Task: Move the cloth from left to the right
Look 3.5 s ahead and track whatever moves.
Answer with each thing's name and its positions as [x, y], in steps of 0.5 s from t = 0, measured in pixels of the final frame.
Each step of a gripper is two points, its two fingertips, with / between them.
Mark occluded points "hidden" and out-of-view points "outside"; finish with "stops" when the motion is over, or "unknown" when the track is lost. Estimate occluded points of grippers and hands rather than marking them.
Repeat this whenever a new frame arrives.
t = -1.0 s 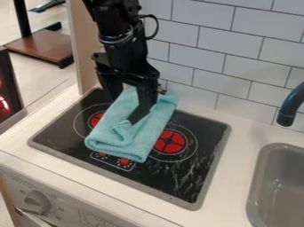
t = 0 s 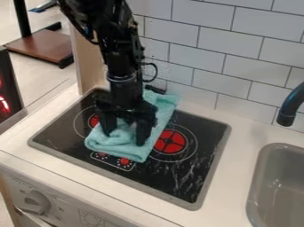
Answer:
light blue folded cloth: [133, 123] [133, 123] [146, 130] [162, 143] [171, 155] [177, 164] stops
black robot gripper: [108, 135]/[140, 145] [109, 136]/[139, 147] [120, 142]/[152, 155] [134, 157]/[167, 174] [138, 172]/[173, 191] [142, 181]/[178, 202] [144, 167]/[181, 187] [139, 147]/[177, 166]

